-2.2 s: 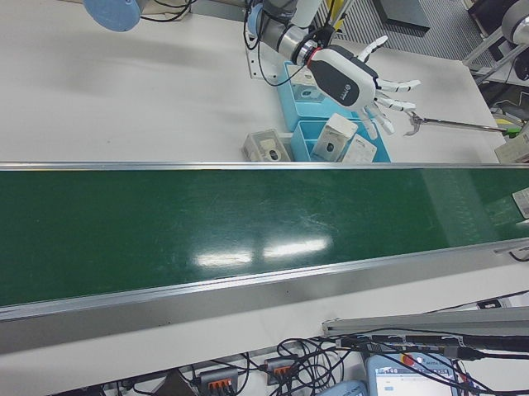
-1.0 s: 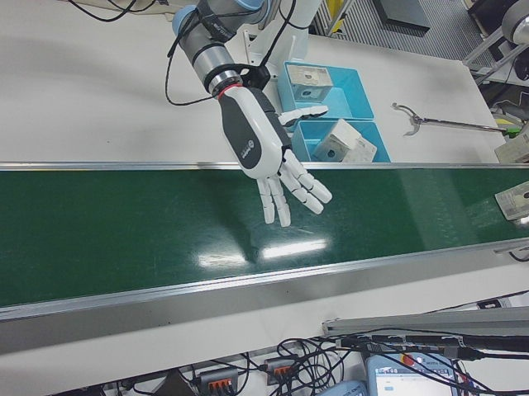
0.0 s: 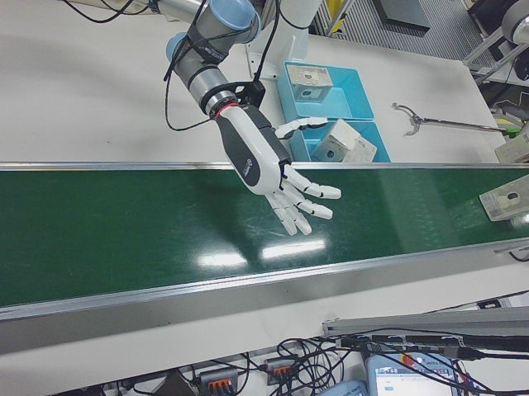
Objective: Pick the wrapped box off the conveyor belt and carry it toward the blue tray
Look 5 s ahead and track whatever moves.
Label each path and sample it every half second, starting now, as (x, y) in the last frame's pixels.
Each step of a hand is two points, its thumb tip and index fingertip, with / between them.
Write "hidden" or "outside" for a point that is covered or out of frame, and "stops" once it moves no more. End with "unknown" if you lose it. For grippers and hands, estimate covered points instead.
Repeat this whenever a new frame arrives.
wrapped white box: (514, 197) (508, 197) (503, 196) (496, 196) (489, 197) (481, 197) (472, 198) (462, 199) (452, 199) (442, 199) (431, 200)
white five-fingered robot hand: (326, 120)/(340, 194) (323, 131)/(336, 192) (322, 139)/(333, 187) (323, 140)/(329, 179) (323, 141)/(319, 172) (323, 141)/(310, 165) (323, 140)/(305, 158) (323, 139)/(299, 152) (321, 143)/(306, 164) (317, 150)/(322, 187) (313, 158)/(337, 211)

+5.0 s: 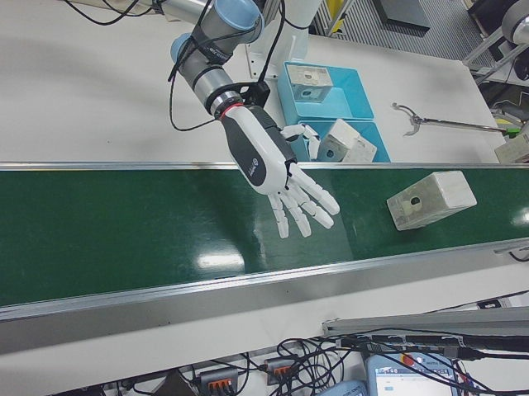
wrapped white box: (431, 200) (420, 200) (408, 201) (396, 202) (383, 202) (370, 203) (357, 204) (343, 204) (329, 204) (317, 204) (320, 188)
white five-fingered robot hand: (313, 158)/(337, 211) (325, 140)/(342, 207) (325, 133)/(340, 211) (321, 130)/(337, 217) (320, 135)/(335, 218) (319, 141)/(332, 219) (315, 151)/(326, 225) (317, 154)/(329, 225) (321, 157)/(333, 224) (318, 163)/(330, 222) (325, 153)/(332, 210)

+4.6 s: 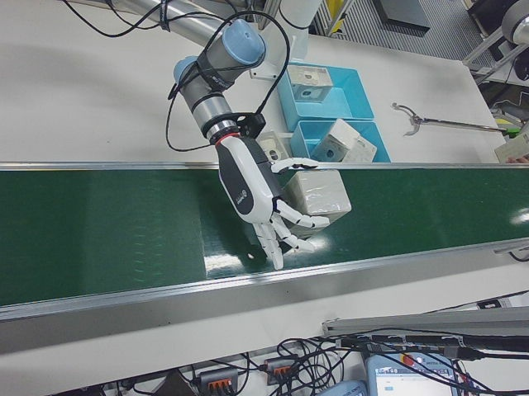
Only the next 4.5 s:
wrapped white box: (314, 204) (321, 184) (330, 163) (346, 136) (361, 109) (371, 87) (372, 75) (369, 76) (363, 85) (355, 101)
wrapped white box: (517, 148) hidden hidden hidden hidden hidden (527, 198) (527, 201) stops
white five-fingered robot hand: (317, 164)/(329, 221) (327, 150)/(332, 207) (337, 134)/(339, 189) (346, 108)/(361, 153) (355, 81)/(382, 117) (362, 59)/(396, 88) (367, 44)/(399, 70) (379, 18)/(408, 45) (386, 6)/(413, 31) (383, 18)/(409, 39)

